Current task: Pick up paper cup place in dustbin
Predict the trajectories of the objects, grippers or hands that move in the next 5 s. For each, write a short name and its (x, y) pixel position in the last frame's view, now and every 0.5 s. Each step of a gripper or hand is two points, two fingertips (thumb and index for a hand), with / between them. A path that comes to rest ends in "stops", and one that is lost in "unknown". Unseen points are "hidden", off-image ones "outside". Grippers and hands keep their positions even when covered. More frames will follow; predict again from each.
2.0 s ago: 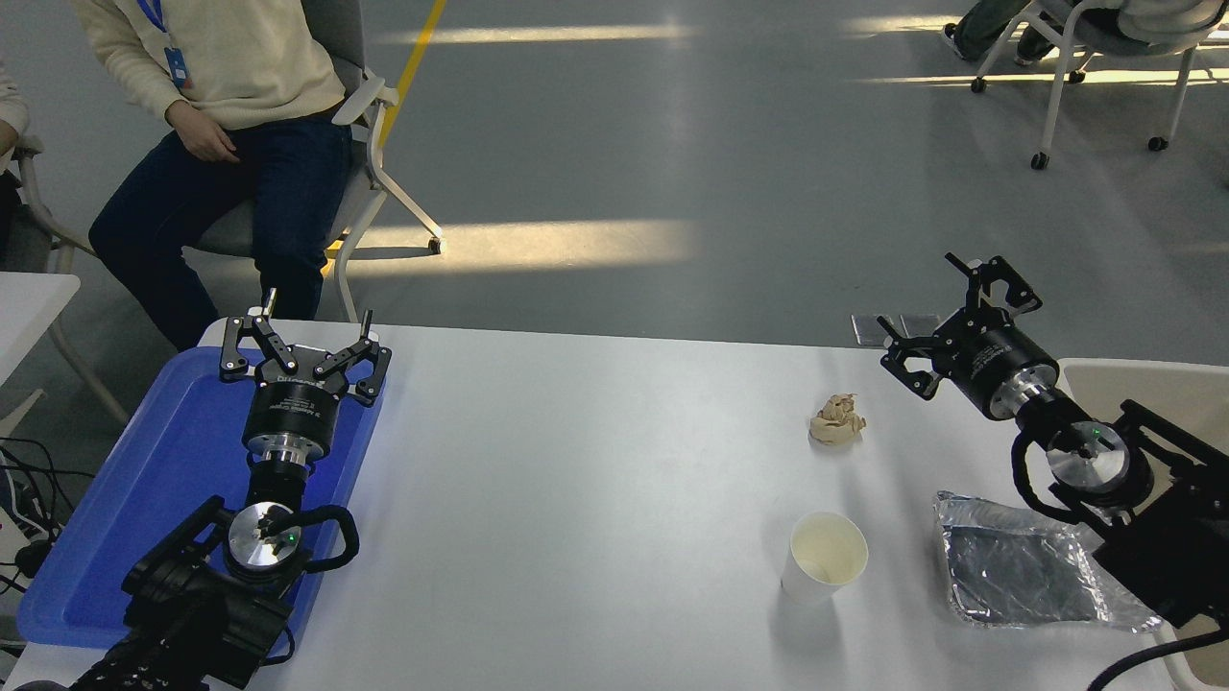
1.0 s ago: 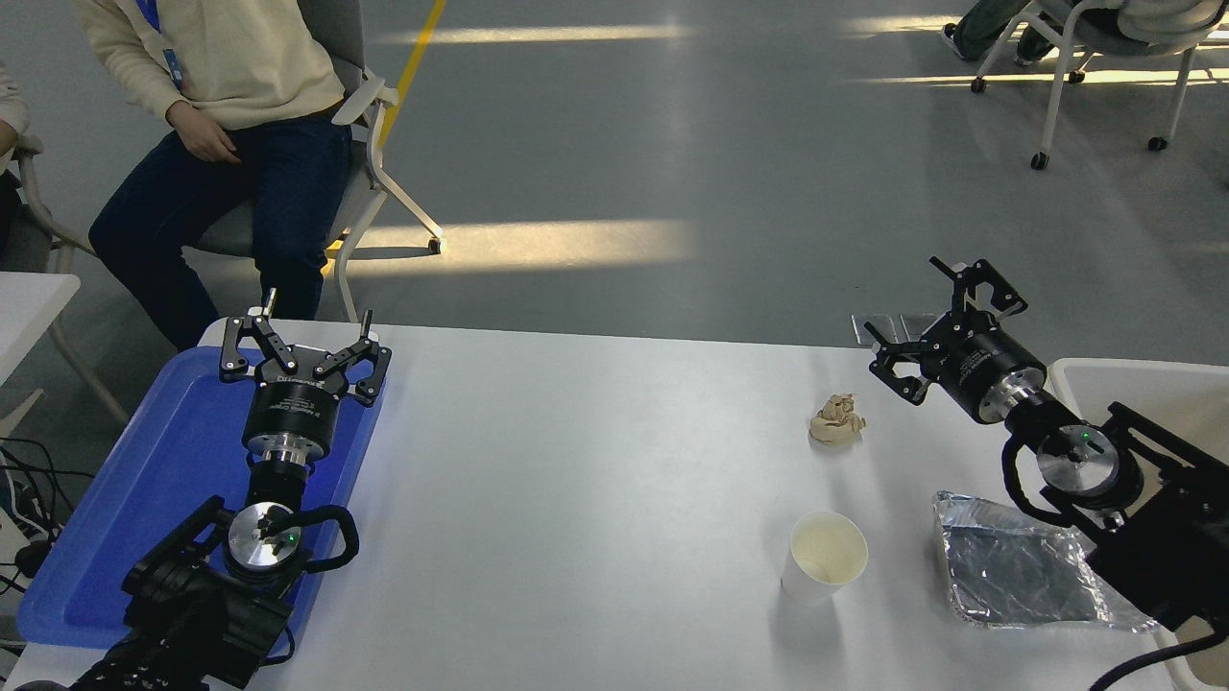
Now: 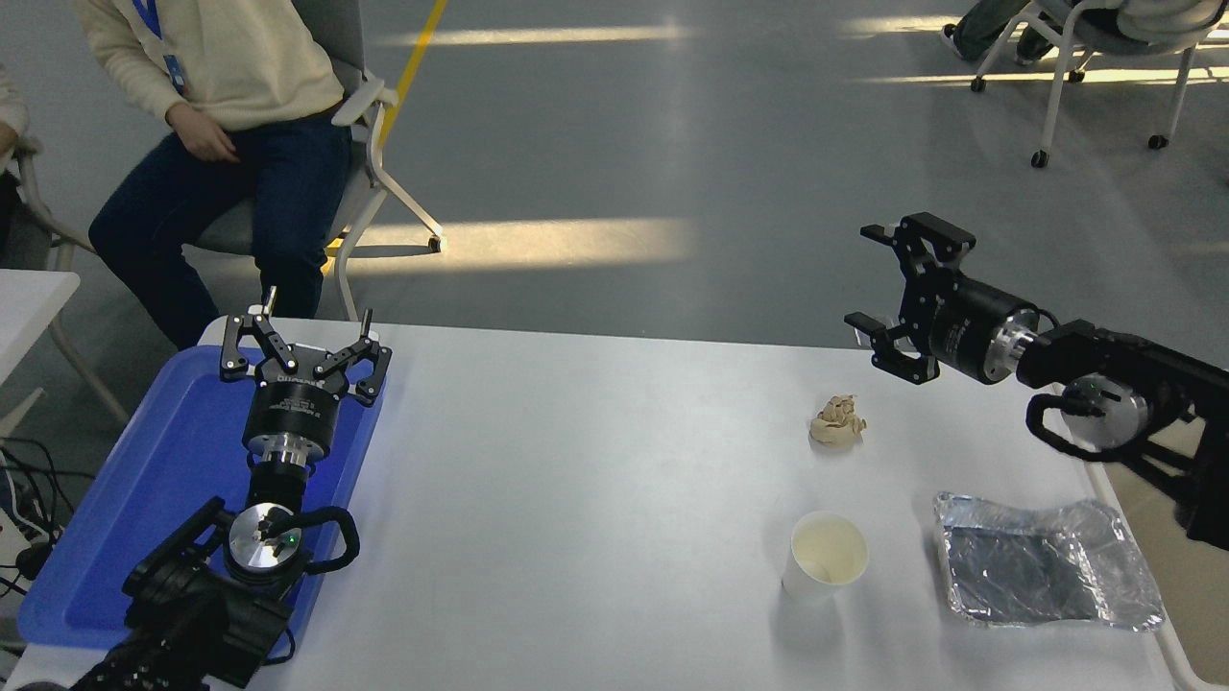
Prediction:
right hand: outside outside (257, 198)/(278, 217) (256, 201)/(275, 217) (257, 197)/(273, 214) (275, 186)/(281, 199) (417, 89)/(436, 101) (402, 100)/(418, 116) (391, 106)/(404, 124) stops
robot's right gripper: (866, 236)/(848, 315) (819, 237)/(851, 304) (810, 298)/(877, 330) (809, 376)/(891, 382) (834, 439)/(925, 438) (812, 451)/(909, 462) (835, 471)/(928, 470) (842, 509)/(926, 501) (831, 531)/(907, 523) (823, 546)/(889, 538) (829, 554)/(854, 551)

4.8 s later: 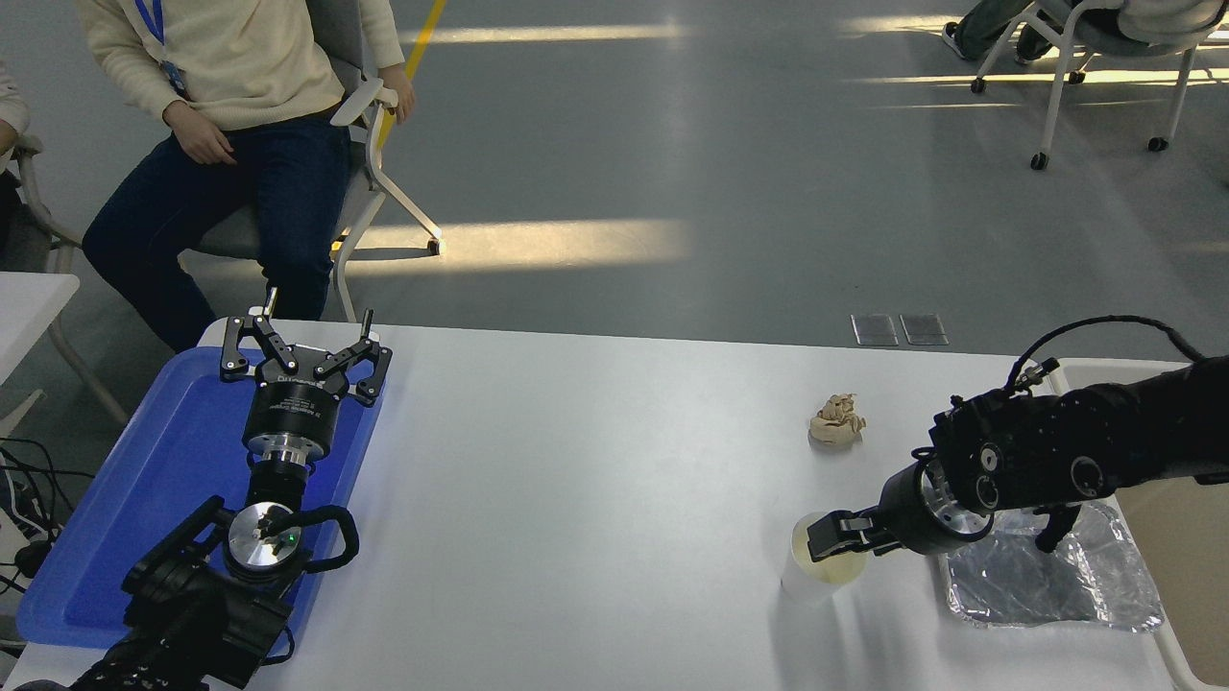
white paper cup: (824, 559) (815, 557) (824, 517) (838, 469) (866, 406) (895, 380) (1075, 383) (1214, 386) hidden hidden (1211, 513)
left hand: (232, 148)/(236, 163) (232, 148)/(236, 163) (232, 148)/(235, 163) (232, 148)/(234, 163) (232, 148)/(235, 163) (232, 148)/(236, 163) (229, 148)/(232, 163) (206, 142)/(205, 157) (137, 120)/(128, 133) (148, 108)/(139, 123) (146, 109)/(138, 125)
right hand: (388, 106)/(401, 125) (388, 106)/(401, 125) (388, 106)/(401, 125) (388, 106)/(401, 125) (388, 106)/(401, 125) (388, 105)/(402, 124) (407, 93)/(422, 109) (398, 97)/(415, 111) (321, 137)/(334, 151) stops
robot's right gripper: (825, 552)/(868, 547) (840, 554)/(840, 554) (847, 543)/(847, 543) (873, 464)/(873, 464) (904, 391)/(904, 391) (938, 368)/(938, 368) (1117, 338)/(1117, 338) outside outside outside outside

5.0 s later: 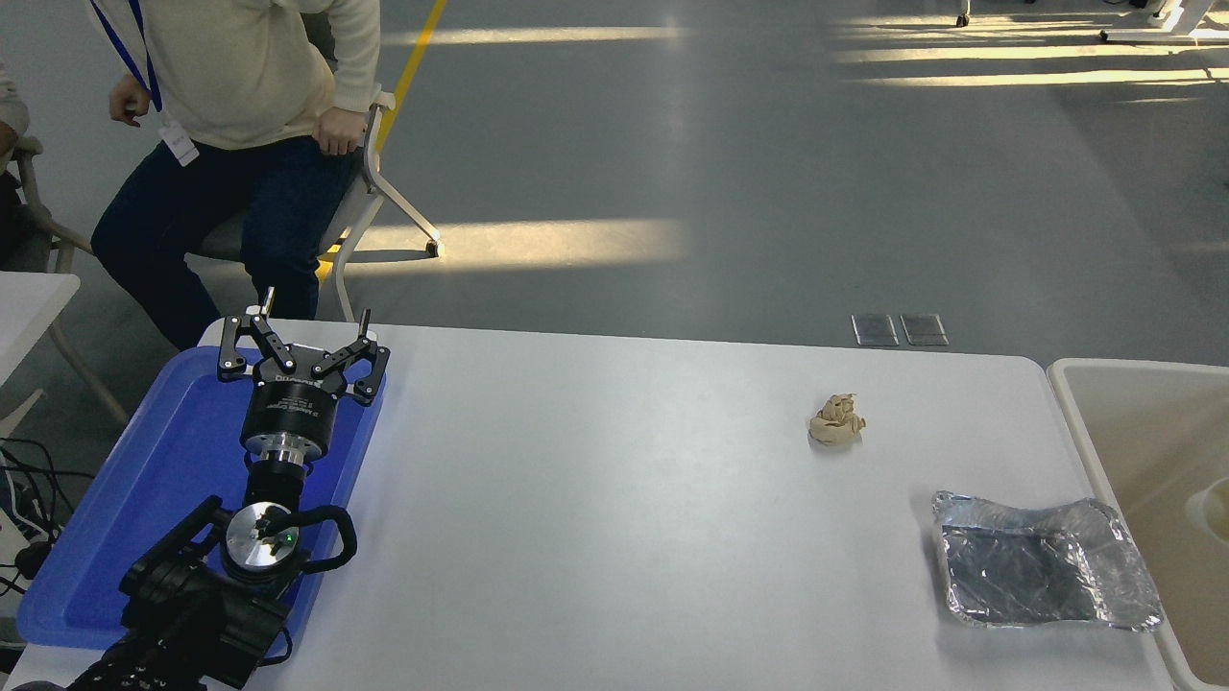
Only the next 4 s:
white paper cup: (1212, 513) (1176, 550) hidden hidden hidden hidden hidden hidden hidden
left hand: (146, 109)/(138, 125) (148, 109)/(140, 123) (149, 108)/(144, 121) (152, 108)/(151, 120) stops
robot's right gripper: outside (1209, 514)/outside (1200, 477)/outside (1154, 373)/outside (1095, 299)/(1175, 326) (1009, 319)/(1088, 333) (904, 352)/(984, 360) (838, 398)/(925, 415) (805, 437)/(900, 454)

